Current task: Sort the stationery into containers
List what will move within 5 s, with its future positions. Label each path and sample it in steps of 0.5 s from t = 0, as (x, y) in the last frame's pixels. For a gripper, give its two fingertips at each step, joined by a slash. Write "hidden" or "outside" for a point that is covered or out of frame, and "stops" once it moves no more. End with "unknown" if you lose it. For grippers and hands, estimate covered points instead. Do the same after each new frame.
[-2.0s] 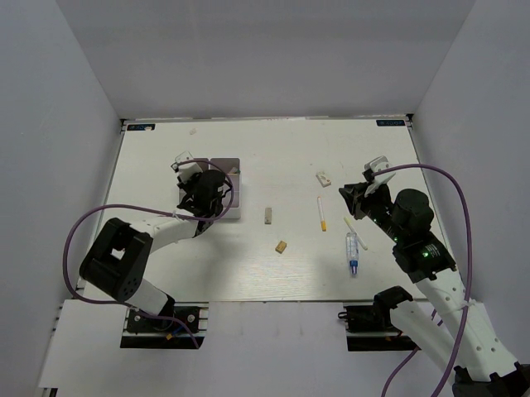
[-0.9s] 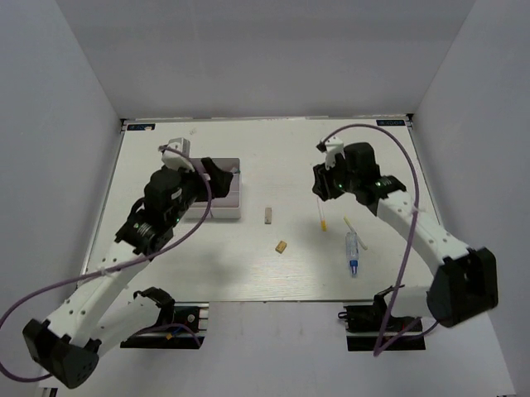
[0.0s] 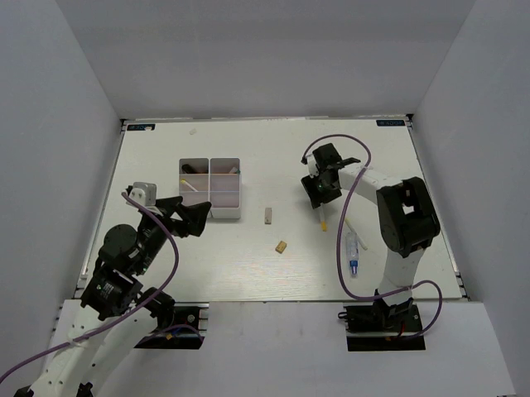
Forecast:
white marker with orange cap: (321, 213) (326, 216) (292, 179) (242, 175) (203, 173) (186, 176) (191, 184) (191, 188) stops
robot's left gripper: (183, 196)/(209, 201) (182, 198)/(208, 203) (176, 199)/(203, 205) (167, 198)/(194, 205) (166, 196)/(193, 205) (167, 197)/(194, 206) (166, 197)/(193, 206) (168, 197)/(195, 207) (193, 201)/(217, 205) (193, 204)/(216, 210) (195, 205)/(218, 211)
robot's right gripper: (314, 207)/(326, 201) (319, 207)/(319, 207) (286, 178)/(286, 177) (227, 161)/(227, 160) (192, 169)/(192, 168) (177, 173)/(177, 173) (177, 180)/(177, 171) (195, 167)/(195, 167) (310, 150)/(319, 143) (340, 203)/(351, 195) (343, 217)/(354, 210)

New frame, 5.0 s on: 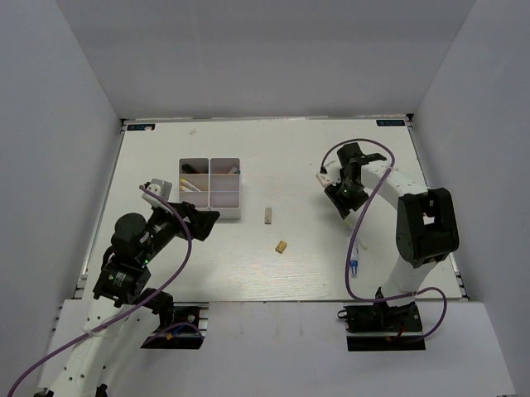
white marker with pale yellow cap: (355, 233) (355, 233) (345, 221) (278, 180) (214, 177) (193, 176) (190, 183) (189, 187) (189, 184) (190, 178) (193, 175)
clear bottle with blue cap: (352, 254) (352, 254) (351, 254) (347, 254) (341, 254) stops
robot's left gripper: (195, 205)/(218, 211) (195, 205)/(218, 212) (195, 205)/(218, 212) (189, 202)/(212, 211) (184, 200)/(208, 215) (185, 202)/(208, 219) stops
robot's right gripper: (343, 217)/(354, 210) (345, 232)/(354, 225) (346, 228)/(347, 227) (274, 158)/(275, 157) (209, 177)/(209, 175) (186, 177)/(186, 175) (182, 184)/(182, 182) (183, 188)/(183, 186) (182, 187)/(182, 186) (184, 177)/(184, 175) (187, 176)/(187, 173)

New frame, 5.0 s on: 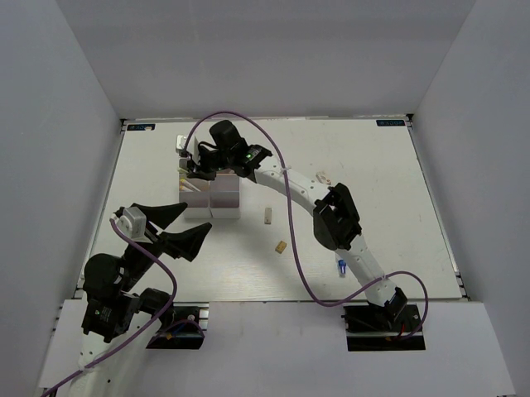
white marker with pale yellow cap: (193, 175) (193, 181) (193, 185) stops
robot's left gripper: (187, 202)/(209, 221) (187, 202)/(209, 221) (197, 196)/(218, 208) (235, 200)/(256, 203) (265, 213)/(277, 216) (264, 208)/(281, 212) (266, 213)/(271, 214) (263, 195)/(269, 196) (239, 177)/(245, 180) (226, 183)/(230, 187) (226, 175)/(230, 180)
robot's right gripper: (187, 175)/(187, 173) (188, 181)/(189, 171) (239, 159)/(241, 156) (322, 171)/(328, 167) (340, 175)/(340, 175) (341, 178)/(341, 178) (342, 177)/(342, 177) (340, 180)/(344, 178) stops

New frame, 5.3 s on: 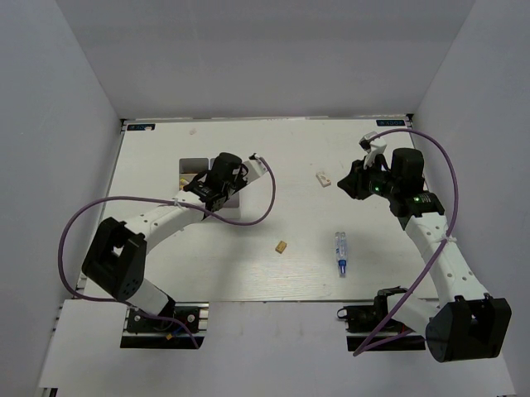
robot's left gripper: (226, 175)/(229, 180) (226, 174)/(229, 178) (223, 172)/(229, 182) (226, 157)/(248, 176) (211, 193)/(235, 203) (183, 196)/(201, 199) (183, 197)/(202, 200) (181, 197)/(200, 201) stops
robot's right gripper: (338, 182)/(342, 181) (338, 183)/(341, 181) (337, 183)/(341, 181) (325, 201)/(331, 189) (294, 253)/(286, 228) (280, 254)/(275, 242) (277, 242)/(276, 240) (259, 220)/(258, 216) (231, 193)/(230, 190) (223, 187)/(223, 182) (225, 188)/(225, 175)

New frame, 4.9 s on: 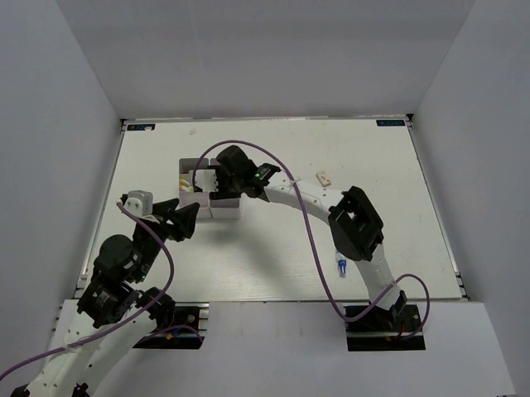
white eraser with printed label: (323, 179) hidden (323, 179) (323, 179) (323, 179) hidden hidden (289, 174) (238, 194) hidden hidden
robot's left gripper: (179, 198)/(198, 202) (191, 203)/(197, 206) (219, 203)/(240, 216) (219, 206)/(240, 220) (219, 206)/(240, 220) (219, 206)/(239, 220) (218, 205)/(239, 220) (216, 205)/(237, 220) (207, 205)/(226, 227) (205, 211)/(222, 240) (206, 212)/(223, 242)
robot's right gripper: (225, 189)/(224, 175) (243, 166)/(243, 165) (314, 150)/(328, 137) (310, 164)/(323, 154) (317, 179)/(328, 171) (319, 185)/(329, 179) (319, 185)/(324, 181) (293, 181)/(297, 175) (244, 200)/(246, 193) (217, 204)/(218, 196) (201, 206)/(202, 198)

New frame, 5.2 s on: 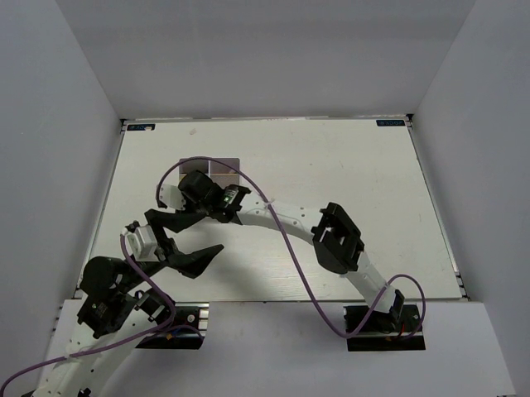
clear bottle with blue cap: hidden hidden hidden hidden (341, 254) (341, 254) (341, 254) (341, 254) (342, 255) (336, 237) (319, 196)
robot's left gripper: (206, 213)/(223, 242) (206, 213)/(222, 242) (206, 213)/(222, 242) (206, 212)/(222, 242) (214, 205)/(233, 228) (249, 210)/(268, 220) (256, 209)/(276, 221) (243, 211)/(262, 226) (236, 213)/(255, 229) (234, 213)/(252, 230) (232, 218)/(244, 245)
robot's right gripper: (197, 204)/(198, 196) (197, 203)/(198, 194) (198, 206)/(199, 192) (208, 206)/(209, 202) (284, 182)/(292, 168) (346, 192)/(352, 188) (339, 225)/(353, 219) (336, 236)/(352, 233) (334, 242)/(346, 239) (332, 243)/(340, 241) (293, 173)/(298, 169)

